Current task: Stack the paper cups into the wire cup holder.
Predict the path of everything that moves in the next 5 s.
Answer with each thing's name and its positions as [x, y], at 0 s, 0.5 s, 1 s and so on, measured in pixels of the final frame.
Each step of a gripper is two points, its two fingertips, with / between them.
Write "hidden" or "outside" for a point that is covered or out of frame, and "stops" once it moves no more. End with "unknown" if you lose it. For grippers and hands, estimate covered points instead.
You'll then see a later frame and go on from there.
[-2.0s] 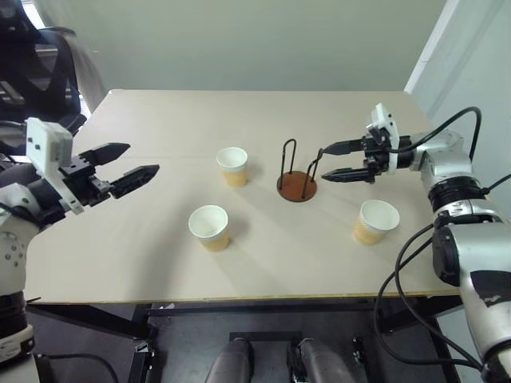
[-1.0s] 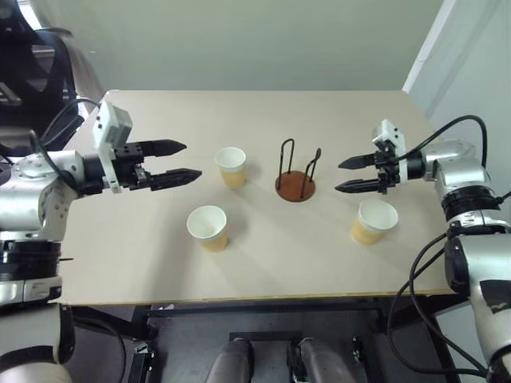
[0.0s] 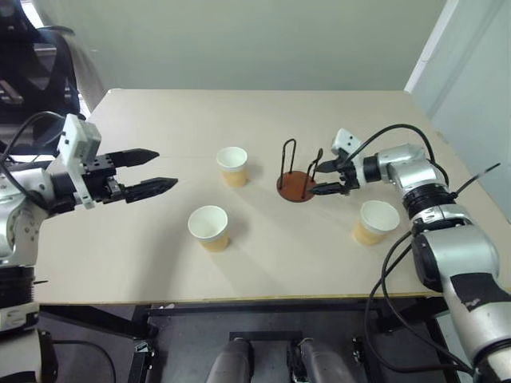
wire cup holder with wooden base: [298, 176] [298, 176] [298, 174] [302, 183] [303, 196] [295, 203] [290, 205] [288, 203] [287, 200] [289, 197] [291, 197]
left gripper: [160, 153]/[178, 180] [160, 155]/[179, 180] [160, 156]/[179, 181] [159, 162]/[177, 187] [157, 162]/[176, 188] [157, 163]/[176, 188] [158, 164]/[176, 188] [158, 164]/[176, 188] [158, 162]/[176, 187] [158, 160]/[176, 185] [163, 159]/[180, 184]
right gripper: [314, 169]/[308, 191] [309, 166]/[302, 188] [306, 176]/[304, 180] [311, 183]/[310, 187] [315, 195]/[314, 199] [309, 201]/[308, 206] [303, 205]/[303, 210] [301, 202]/[301, 207] [300, 199]/[302, 203] [301, 189]/[307, 210] [319, 167]/[320, 191]

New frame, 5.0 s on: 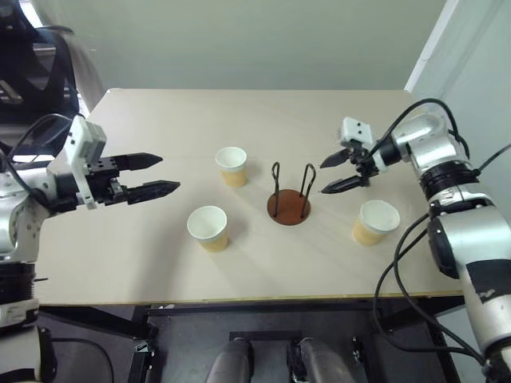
white and tan paper cup: [376, 222] [376, 222] [376, 222] [379, 222] [379, 222] [375, 209] [357, 174] [340, 147] [321, 147] [309, 149] [301, 166]
left gripper: [163, 159]/[180, 184] [197, 161]/[204, 192] [212, 163]/[213, 199] [210, 167]/[210, 201] [203, 167]/[206, 202] [197, 167]/[200, 202] [192, 169]/[196, 202] [192, 168]/[196, 201] [194, 170]/[197, 203] stops
right gripper: [319, 167]/[320, 191] [360, 173]/[363, 199] [381, 193]/[388, 222] [381, 214]/[393, 245] [379, 222]/[381, 242] [381, 211]/[375, 225] [364, 177]/[357, 192] [349, 149]/[341, 167] [331, 149]/[323, 168] [320, 151]/[313, 170] [314, 158]/[314, 175]

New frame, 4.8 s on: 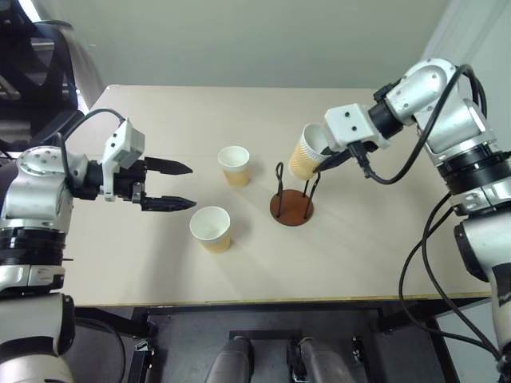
white and tan paper cup: [310, 152] [287, 188] [292, 191] [292, 191] [292, 191] [294, 191] stops
left gripper: [193, 172]/[196, 203] [193, 172]/[197, 204] [190, 169]/[196, 201] [179, 157]/[187, 189] [177, 144]/[185, 179] [193, 148]/[199, 182] [211, 147]/[214, 181] [224, 147]/[223, 180] [232, 154]/[227, 180] [231, 163]/[227, 173] [224, 168]/[222, 172]
right gripper: [320, 154]/[314, 172] [305, 163]/[315, 180] [299, 148]/[309, 179] [320, 136]/[325, 168] [322, 136]/[326, 167] [326, 137]/[330, 167] [330, 136]/[334, 165] stops

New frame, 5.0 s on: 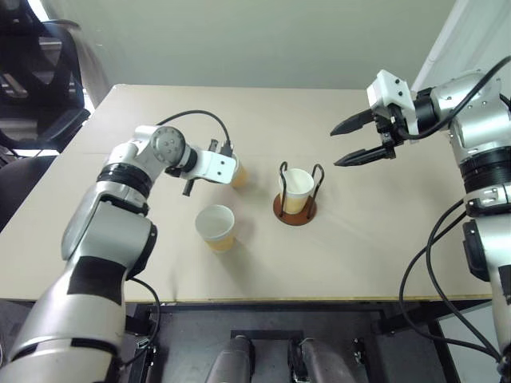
white and tan paper cup: [232, 168] [218, 155] [224, 143] [252, 130] [274, 125] [288, 128] [294, 134] [299, 146] [301, 163] stops
left gripper: [224, 168]/[222, 172] [213, 161]/[211, 166] [219, 152]/[217, 157] [244, 135]/[244, 144] [264, 127]/[265, 140] [278, 129]/[279, 144] [284, 134]/[285, 148] [288, 145]/[289, 159] [291, 161]/[291, 174] [292, 166]/[287, 180] [293, 160]/[279, 185]
right gripper: [331, 134]/[334, 164] [338, 134]/[339, 163] [345, 127]/[347, 156] [352, 124]/[355, 154] [361, 125]/[363, 153] [370, 124]/[370, 149] [382, 138]/[382, 162] [389, 148]/[389, 172] [385, 145]/[386, 169] stops

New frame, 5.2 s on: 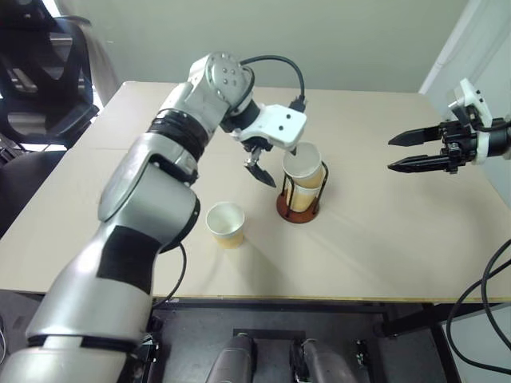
white and tan paper cup: [303, 165] [307, 170] [311, 174] [309, 173] [306, 169] [303, 165] [305, 166] [304, 184] [303, 184] [298, 184] [294, 183]
left gripper: [295, 155]/[276, 188] [306, 139]/[288, 175] [317, 123]/[300, 162] [320, 110]/[304, 151] [315, 109]/[300, 149] [310, 109]/[296, 148] [324, 107]/[314, 145] [335, 92]/[330, 130] [275, 97]/[266, 140] [242, 164]/[224, 205] [218, 214]/[192, 254]
right gripper: [388, 143]/[387, 167] [390, 138]/[389, 162] [392, 133]/[390, 157] [392, 132]/[390, 156] [391, 132]/[389, 156] [390, 132]/[389, 156] [392, 130]/[391, 154] [396, 130]/[394, 156] [389, 143]/[388, 168] [379, 136]/[380, 162] [378, 132]/[378, 158]

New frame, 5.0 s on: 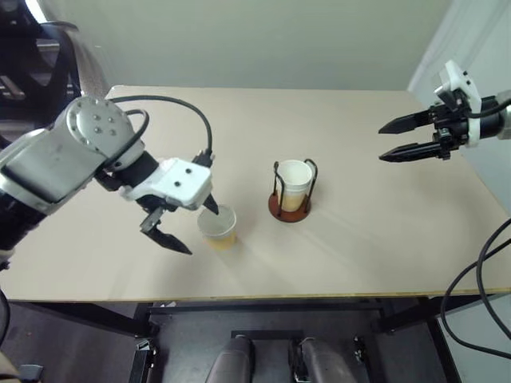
white and tan paper cup: [218, 227] [216, 227] [216, 227] [210, 224] [217, 194] [241, 142] [270, 127] [303, 133] [308, 140] [304, 148] [300, 156]
left gripper: [218, 214]/[192, 254] [196, 223]/[168, 259] [213, 223]/[188, 253] [202, 237]/[199, 243] [213, 202]/[210, 208] [237, 149]/[235, 157] [267, 132]/[264, 142] [298, 138]/[295, 148] [303, 143]/[302, 155] [299, 149]/[297, 161] [295, 155]/[293, 167]
right gripper: [378, 132]/[378, 158] [375, 132]/[375, 157] [375, 132]/[376, 158] [364, 137]/[366, 164] [349, 136]/[353, 164] [349, 133]/[352, 161] [354, 132]/[357, 160] [360, 131]/[362, 159] [364, 130]/[365, 158] stops

